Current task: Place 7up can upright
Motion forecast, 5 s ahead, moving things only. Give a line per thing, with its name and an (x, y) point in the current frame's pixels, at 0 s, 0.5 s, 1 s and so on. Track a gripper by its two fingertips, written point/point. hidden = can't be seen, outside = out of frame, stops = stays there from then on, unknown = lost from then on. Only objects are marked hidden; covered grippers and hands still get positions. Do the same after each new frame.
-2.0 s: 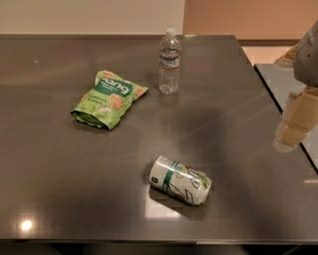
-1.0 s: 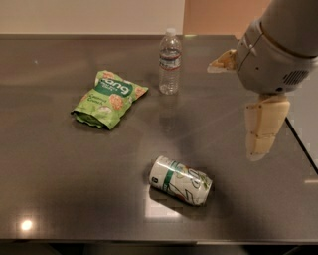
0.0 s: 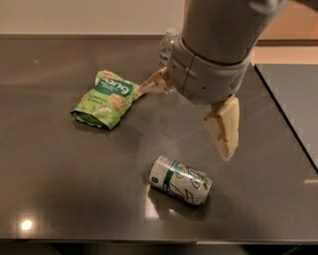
robot gripper: (139, 91)/(227, 159) (124, 108)/(224, 149) (121, 127)/(223, 138) (132, 143)/(226, 134) (133, 147)/(222, 129) (129, 145)/(216, 125) (131, 155)/(216, 129) (134, 175)/(215, 138) (136, 204)/(210, 150) (146, 223)/(206, 157) (162, 221)/(209, 156)

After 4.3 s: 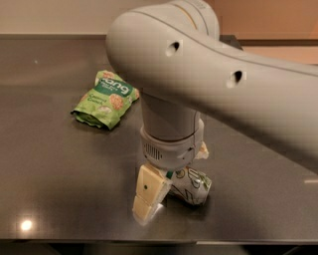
white and green 7up can: (180, 181) (180, 181) (181, 180) (182, 180) (183, 179) (178, 167) (174, 154) (172, 139) (174, 127) (176, 121) (175, 118)
robot gripper: (141, 223)/(206, 157) (157, 221)/(208, 157) (168, 216)/(206, 160) (176, 210)/(202, 166) (185, 203)/(199, 172) (176, 189)/(197, 164) (168, 175)/(196, 155) (161, 159)/(196, 146) (158, 141)/(198, 138) (155, 130)/(198, 133) (153, 126)/(197, 133)

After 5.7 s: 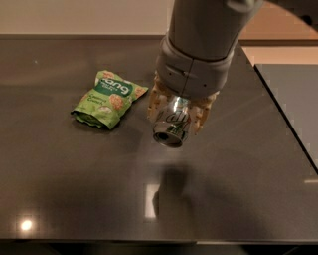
white and green 7up can: (174, 115) (177, 112) (180, 108) (177, 101) (165, 90) (156, 85) (150, 95) (145, 103) (141, 112) (133, 120) (128, 121)
robot gripper: (150, 120)/(194, 133) (153, 113)/(196, 130) (157, 107)/(198, 128) (155, 97)/(196, 121) (142, 86)/(182, 110) (134, 80)/(172, 106) (130, 85)/(163, 115) (128, 89)/(159, 122) (126, 94)/(155, 132) (120, 99)/(147, 141) (116, 98)/(141, 143)

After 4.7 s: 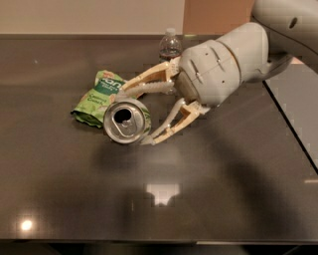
white and green 7up can: (128, 121) (131, 120) (142, 117) (158, 120) (172, 125) (184, 131) (191, 136) (194, 143) (193, 148) (193, 150) (193, 153)
robot gripper: (116, 98)/(142, 143) (120, 97)/(143, 142) (134, 92)/(151, 140) (154, 92)/(162, 143) (172, 96)/(174, 147) (187, 102)/(184, 151) (197, 107)/(191, 154) (200, 114)/(193, 159) (200, 120)/(192, 163) (200, 122)/(192, 164) (200, 125)/(192, 166)

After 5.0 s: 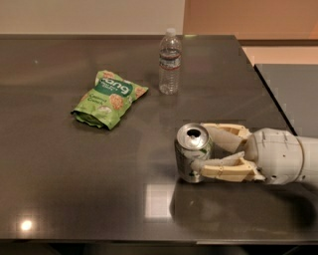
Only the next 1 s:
white and green 7up can: (193, 153) (195, 155) (198, 159)
robot gripper: (200, 125)/(192, 166) (203, 123)/(195, 177) (207, 113)/(204, 208)

